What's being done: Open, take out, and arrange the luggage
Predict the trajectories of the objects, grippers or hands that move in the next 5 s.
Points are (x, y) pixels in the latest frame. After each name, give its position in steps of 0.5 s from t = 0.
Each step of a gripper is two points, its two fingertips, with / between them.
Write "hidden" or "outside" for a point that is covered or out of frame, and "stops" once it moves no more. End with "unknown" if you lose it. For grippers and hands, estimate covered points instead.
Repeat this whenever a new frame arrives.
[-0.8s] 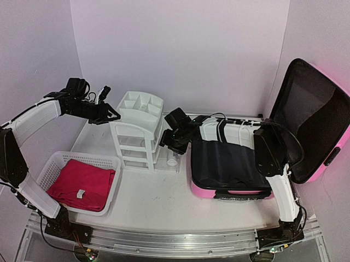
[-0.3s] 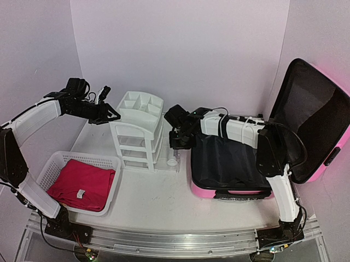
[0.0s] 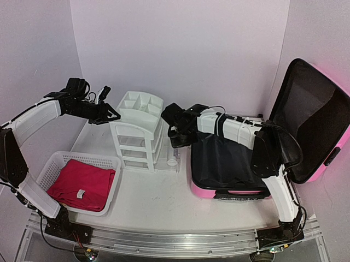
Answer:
white drawer organizer: (137, 132) (137, 132) (136, 132) (135, 131) (134, 130) (133, 130) (132, 130) (129, 129) (125, 129) stops
pink suitcase with black lining: (271, 139) (271, 139) (264, 139) (263, 139) (262, 140) (261, 140) (261, 140) (259, 141) stops
clear plastic drawer: (165, 156) (165, 156) (143, 156) (142, 155) (141, 155) (140, 154) (139, 154) (135, 153) (131, 152) stops
robot's left gripper: (116, 119)/(120, 117) (116, 119)/(120, 117) (116, 119)/(120, 118) (114, 118)/(118, 117) (114, 118)/(118, 117) (113, 118)/(117, 117) (113, 118)/(117, 116) (106, 116)/(109, 114) (101, 115)/(104, 113) (97, 114)/(100, 111) (97, 114)/(100, 111)
robot's right gripper: (182, 143)/(182, 143) (183, 150)/(183, 150) (163, 143)/(166, 143) (158, 139)/(165, 140) (158, 150)/(165, 150) (163, 148)/(163, 148) (162, 147)/(162, 147) (154, 143)/(156, 143) (145, 152)/(153, 152) (143, 167)/(144, 166) (141, 169)/(141, 169)

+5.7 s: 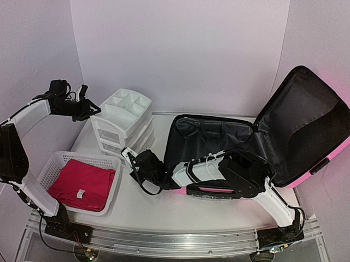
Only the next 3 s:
white drawer organizer: (123, 129) (116, 127) (109, 126) (100, 123) stops
clear plastic drawer: (130, 152) (122, 150) (114, 149) (104, 146) stops
robot's left gripper: (97, 114)/(100, 111) (95, 113)/(99, 110) (81, 112)/(85, 110) (67, 113)/(76, 110) (60, 108)/(76, 102) (86, 65)/(100, 65) unknown
robot's right gripper: (134, 165)/(134, 165) (138, 170)/(141, 167) (155, 156)/(163, 148) (174, 158)/(183, 151) (199, 146)/(215, 136) (242, 104)/(265, 101) unknown

